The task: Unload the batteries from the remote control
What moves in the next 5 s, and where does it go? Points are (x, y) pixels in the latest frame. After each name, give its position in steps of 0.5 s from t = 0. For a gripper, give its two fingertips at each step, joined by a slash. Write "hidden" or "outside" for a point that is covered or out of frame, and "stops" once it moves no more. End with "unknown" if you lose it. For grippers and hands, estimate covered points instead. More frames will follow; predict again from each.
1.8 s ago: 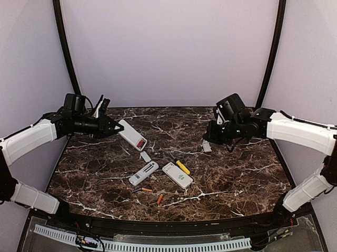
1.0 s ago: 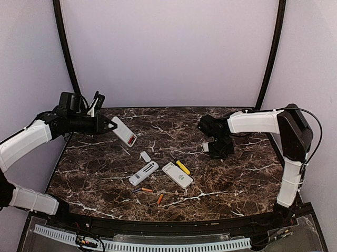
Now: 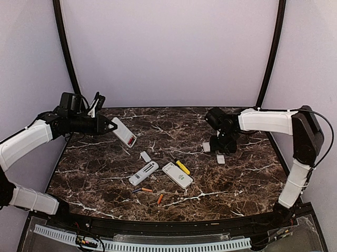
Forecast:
white remote with red batteries: (124, 132) (146, 150) (162, 177) (169, 188) (171, 190) stops
robot's left gripper: (114, 127)/(117, 127) (137, 145)/(139, 145) (154, 170)/(156, 170) (161, 181)/(163, 180) (162, 183)/(166, 182) (160, 184)/(165, 183) (160, 184)/(167, 183) (156, 183)/(166, 183) (150, 172)/(162, 172) (114, 131)/(127, 128) (102, 127)/(116, 126)
robot's right gripper: (214, 151)/(227, 151) (214, 142)/(229, 145) (213, 145)/(227, 148) (209, 141)/(223, 145) (207, 141)/(221, 145) (206, 142)/(220, 145) (206, 141)/(220, 145) (205, 141)/(219, 145) (203, 143)/(217, 145) (185, 161)/(195, 159) (182, 167)/(190, 165)

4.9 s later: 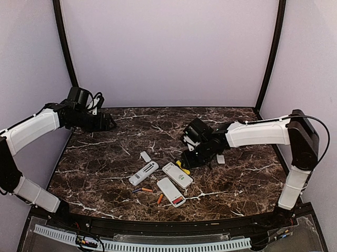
yellow-handled screwdriver: (181, 165) (181, 165) (181, 165) (182, 164) (177, 153) (165, 134) (153, 135) (149, 137) (148, 137) (147, 135) (146, 134)
robot's left gripper: (102, 127)/(116, 126) (102, 127)/(116, 126) (102, 127)/(116, 126) (102, 127)/(116, 126) (103, 122)/(116, 121) (119, 117)/(126, 118) (132, 117)/(134, 116) (136, 117)/(136, 116) (137, 117)/(137, 116) stops
robot's right gripper: (182, 167)/(191, 164) (182, 168)/(189, 165) (182, 169)/(188, 167) (184, 169)/(187, 168) (186, 161)/(189, 160) (170, 140)/(172, 139) (156, 143)/(157, 143) (153, 145)/(155, 145) (153, 144)/(154, 144) (151, 142)/(152, 141) (151, 141)/(152, 141)

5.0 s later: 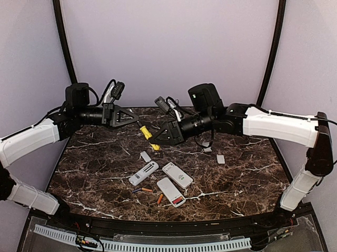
yellow-handled screwdriver: (146, 134) (143, 121) (142, 115) (140, 111) (141, 111) (153, 115) (165, 122) (180, 155) (195, 185) (195, 190) (196, 194)
robot's left gripper: (138, 119)/(138, 119) (133, 110)/(133, 109) (130, 104)/(130, 104) (129, 102)/(129, 101) (128, 100)/(128, 100) (129, 106)/(129, 103) (130, 134)/(138, 132) (146, 164)/(155, 165) (153, 183)/(162, 183) stops
robot's right gripper: (151, 141)/(153, 140) (157, 132)/(165, 132) (150, 119)/(156, 121) (146, 117)/(149, 118) (146, 116)/(147, 116) (147, 116)/(149, 116) (173, 127)/(176, 128) (194, 166)/(197, 165) (199, 186)/(202, 185) (201, 192)/(204, 191) (200, 195)/(203, 194)

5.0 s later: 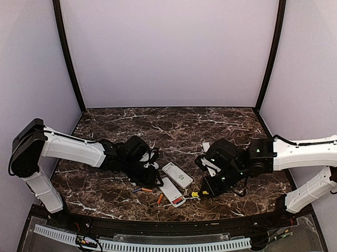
robot's left gripper: (155, 185)/(163, 185) (154, 186)/(162, 187) (155, 187)/(162, 187) (157, 187)/(162, 187) (159, 187)/(163, 187) stops

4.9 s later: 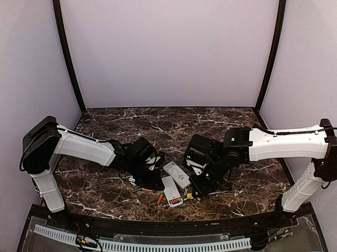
yellow-handled screwdriver: (190, 196) (192, 196) (193, 193) (195, 191) (195, 190) (193, 191) (192, 193) stops
robot's right gripper: (194, 197)/(197, 195) (196, 196)/(199, 195) (193, 195)/(196, 194) (199, 190)/(202, 189) (197, 192)/(200, 192) (196, 193)/(199, 192) (194, 195)/(197, 194) stops

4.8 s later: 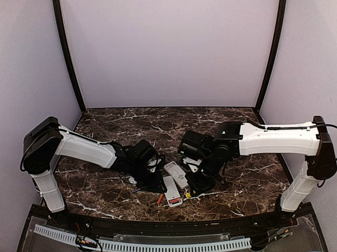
white remote with red batteries: (171, 192) (171, 192) (171, 192) (171, 192) (169, 192) (163, 193) stops
yellow-handled screwdriver: (189, 195) (191, 193) (193, 190) (195, 188) (191, 193) (179, 197) (176, 192) (172, 190) (167, 191) (164, 192) (164, 192)
orange battery: (160, 198) (160, 198) (160, 198) (160, 198) (159, 199) (149, 197) (142, 195) (140, 195) (141, 195) (142, 196) hidden
robot's left gripper: (162, 191)/(166, 191) (163, 192)/(166, 192) (163, 192)/(166, 192) (161, 190)/(166, 190) (159, 188)/(168, 187) (160, 185)/(169, 184) (162, 184)/(171, 184) (147, 175)/(156, 175) (142, 192)/(149, 190) (146, 195)/(150, 194) (146, 196)/(150, 196)
robot's right gripper: (192, 196)/(195, 195) (196, 195)/(199, 195) (195, 194)/(197, 194) (198, 184)/(201, 184) (195, 194)/(198, 193) (183, 197)/(186, 197) (180, 195)/(183, 194) (174, 188)/(177, 187) (170, 192)/(173, 191) stops

